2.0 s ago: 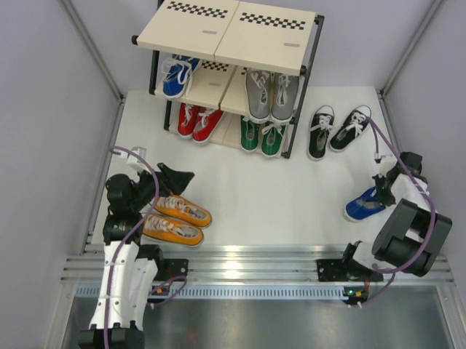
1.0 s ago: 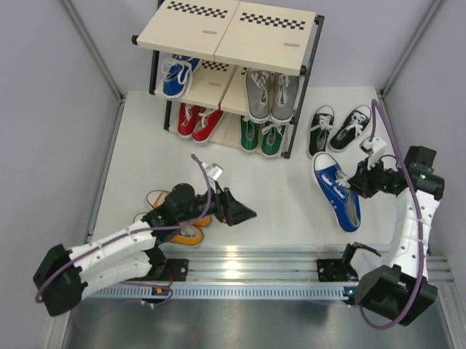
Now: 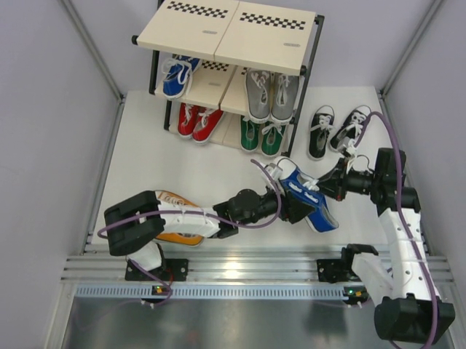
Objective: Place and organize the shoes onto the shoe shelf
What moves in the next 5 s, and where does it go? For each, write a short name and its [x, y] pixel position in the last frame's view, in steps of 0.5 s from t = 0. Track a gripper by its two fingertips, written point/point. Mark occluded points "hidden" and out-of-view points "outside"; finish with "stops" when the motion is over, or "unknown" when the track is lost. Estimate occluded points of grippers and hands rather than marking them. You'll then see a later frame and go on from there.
blue sneaker: [307, 193] [295, 205] [282, 226] [289, 229] [293, 221] [296, 201] [298, 190] [299, 188] [298, 188] [292, 191] [275, 180]
robot's left gripper: [304, 200]/[315, 207] [290, 209]/[294, 214] [280, 232]/[280, 238] [289, 232]/[289, 239] [286, 224]/[288, 236] [266, 209]/[276, 229] [268, 211]/[282, 230] [268, 202]/[286, 215] [275, 209]/[286, 217] [274, 210]/[279, 214] [251, 206]/[256, 210]
robot's right gripper: [309, 185]/[309, 185] [307, 204]/[312, 186] [302, 217]/[298, 189] [296, 213]/[291, 191] [292, 203]/[291, 197] [307, 175]/[309, 172] [310, 172]/[312, 170] [312, 169]/[313, 167] [313, 170]/[313, 168] [312, 174]/[312, 172] [316, 173]/[322, 158]

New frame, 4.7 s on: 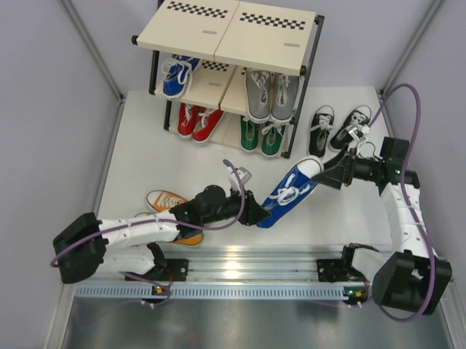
blue sneaker: [290, 193] [262, 169] [237, 143] [213, 108] [211, 91] [209, 87] [207, 84] [206, 82] stops
robot's left gripper: [265, 209]/[271, 213] [234, 200]/[240, 204] [211, 167]/[219, 169] [195, 135]/[202, 134] [195, 116]/[203, 114] [192, 103]/[200, 101] [187, 97]/[201, 92] [177, 88]/[196, 81] [179, 99]/[187, 98] [197, 110]/[199, 110] [194, 108]/[197, 108]
robot's right gripper: [312, 177]/[313, 170] [320, 171]/[329, 155] [321, 174]/[330, 159] stops

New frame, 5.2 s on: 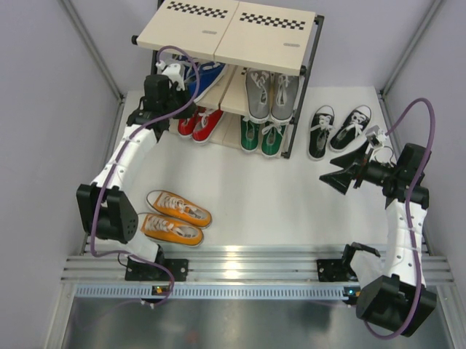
black sneaker: [320, 132] [320, 132] [320, 132] [320, 132] [320, 132] [320, 133] [318, 139] [314, 150] [300, 178] [293, 186] [289, 186]
robot's left gripper: [192, 107]/[196, 107] [184, 105]/[200, 105] [165, 146]/[189, 150] [170, 172]/[193, 177] [170, 172]/[192, 177] [173, 172]/[195, 177] [182, 175]/[201, 177] [212, 195]/[225, 196] [263, 203]/[279, 208] [275, 187]/[289, 191] [276, 179]/[279, 180]
robot's right gripper: [321, 176]/[331, 160] [321, 176]/[331, 161] [326, 175]/[342, 160] [336, 152]/[360, 147] [325, 129]/[340, 127] [320, 137]/[326, 136] [322, 141]/[323, 141] [325, 148]/[325, 148] [312, 175]/[312, 174] [306, 185]/[306, 185] [303, 195]/[303, 195]

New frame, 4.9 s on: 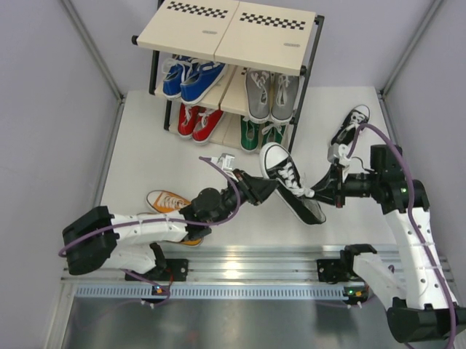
black sneaker: [292, 183] [272, 203] [266, 232] [270, 231] [272, 230] [277, 210] [281, 199] [285, 193] [286, 194] [286, 194] [282, 192]
robot's left gripper: [277, 180]/[280, 181] [260, 193]/[264, 197] [258, 217]/[260, 222] [263, 216]/[265, 221] [265, 213]/[267, 217] [238, 182]/[251, 198] [245, 202]/[259, 220] [243, 211]/[254, 225] [254, 214]/[262, 228] [263, 212]/[270, 222] [261, 211]/[264, 215]
robot's right gripper: [304, 194]/[304, 194] [303, 208]/[306, 181] [287, 213]/[284, 186] [276, 214]/[273, 195] [275, 207]/[274, 201] [287, 187]/[287, 182] [295, 175]/[296, 172] [301, 171]/[302, 168] stops

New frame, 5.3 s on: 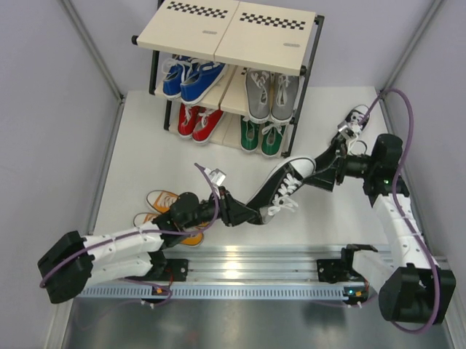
black sneaker: [280, 190] [259, 137] [237, 79] [205, 38] [167, 16] [173, 20] stops
robot's left gripper: [254, 209]/[258, 212] [234, 189]/[238, 193] [226, 122]/[230, 124] [173, 62]/[175, 56] [164, 44]/[163, 37] [165, 48]/[165, 39] [160, 48]/[159, 24] [151, 51]/[152, 25] [139, 95]/[150, 77] [167, 177]/[183, 169] [179, 189]/[191, 183]
robot's right gripper: [302, 179]/[304, 166] [316, 175]/[322, 159] [315, 178]/[323, 161] [315, 179]/[323, 162] [315, 179]/[322, 163] [315, 179]/[323, 163] [315, 179]/[323, 163] [315, 180]/[322, 164] [316, 181]/[327, 163] [343, 148]/[366, 146] [346, 133]/[363, 139]

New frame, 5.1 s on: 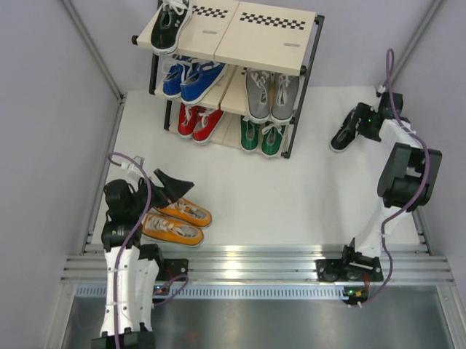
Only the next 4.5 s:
black sneaker: [350, 129] [347, 133] [339, 143] [322, 163] [309, 169] [298, 179] [290, 196] [290, 212] [291, 212] [293, 195]
robot's left gripper: [180, 190]/[192, 183] [192, 197]/[203, 191] [227, 210]/[239, 209] [280, 210]/[297, 216] [302, 199]/[318, 205] [304, 200]/[307, 201] [274, 227]/[277, 230] [273, 240]/[274, 244] [267, 229]/[272, 240] [252, 213]/[262, 229]
robot's right gripper: [345, 130]/[363, 136] [349, 134]/[350, 134] [341, 149]/[342, 149] [324, 173]/[324, 173] [312, 180]/[312, 180] [309, 181]/[311, 180] [304, 202]/[308, 180] [297, 204]/[294, 186] [295, 195]/[294, 190] [303, 175]/[304, 172]

